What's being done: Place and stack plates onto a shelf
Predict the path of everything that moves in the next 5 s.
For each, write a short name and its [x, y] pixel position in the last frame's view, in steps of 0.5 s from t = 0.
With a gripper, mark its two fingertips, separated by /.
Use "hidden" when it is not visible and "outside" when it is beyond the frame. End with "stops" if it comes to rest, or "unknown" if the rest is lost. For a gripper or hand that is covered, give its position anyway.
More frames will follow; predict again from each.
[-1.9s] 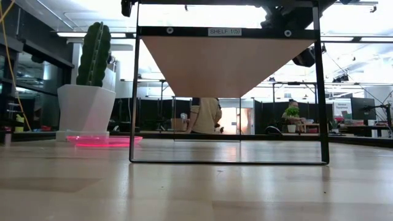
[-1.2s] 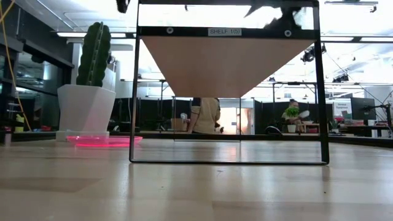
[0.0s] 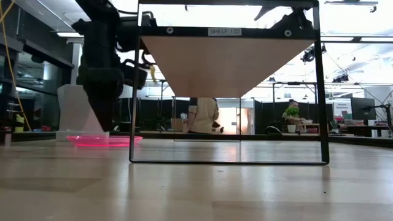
translucent pink plate: [104, 141] [104, 141] [95, 133] [111, 59] [159, 19] [207, 24] [220, 28] hidden hidden hidden hidden
robot's left gripper: [106, 119]/[107, 117] [100, 133]/[100, 134] [96, 116]/[96, 116] [82, 6]/[82, 6] outside outside outside [199, 1]/outside outside outside outside
robot's right gripper: [255, 22]/[263, 35] [256, 23]/[264, 36] [256, 23]/[264, 36] [256, 25]/[265, 37] [256, 25]/[265, 37] [259, 30]/[268, 41] [259, 30]/[268, 41] [259, 30]/[268, 41] [335, 33]/[343, 51] outside outside

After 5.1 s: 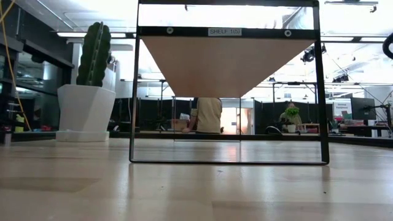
robot's right gripper: outside outside outside outside outside [247, 58]/[247, 58] [244, 69]/[244, 69] [240, 69]/[240, 69] [235, 64]/[240, 72] [236, 46]/[243, 57] [248, 9]/[252, 22]

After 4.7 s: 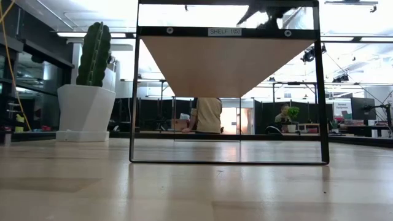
robot's left gripper: outside outside outside outside outside outside outside outside outside [198, 33]/[198, 33] [196, 37]/[196, 37]
robot's right gripper: [237, 29]/[243, 40] [260, 14]/[265, 25] [271, 13]/[276, 25] [270, 14]/[276, 26] [269, 16]/[276, 27] [273, 19]/[279, 30] [273, 21]/[280, 31] stops

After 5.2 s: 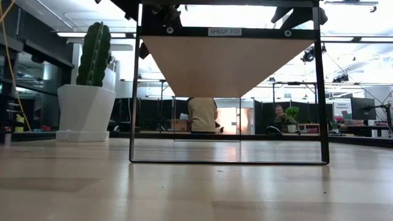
robot's left gripper: [194, 39]/[194, 39] [194, 38]/[195, 38] [193, 40]/[198, 33] outside outside outside [101, 4]/[101, 4] [101, 6]/[101, 6] [100, 5]/[100, 5] [100, 32]/[100, 32] [99, 34]/[99, 34]
robot's right gripper: [273, 24]/[279, 32] [273, 24]/[279, 32] [273, 24]/[279, 32] [272, 24]/[279, 32] [270, 21]/[276, 30] [270, 18]/[275, 28] [278, 21]/[282, 31] [308, 38]/[308, 44] [302, 51]/[302, 51] [309, 53]/[309, 53] [309, 56]/[309, 56]

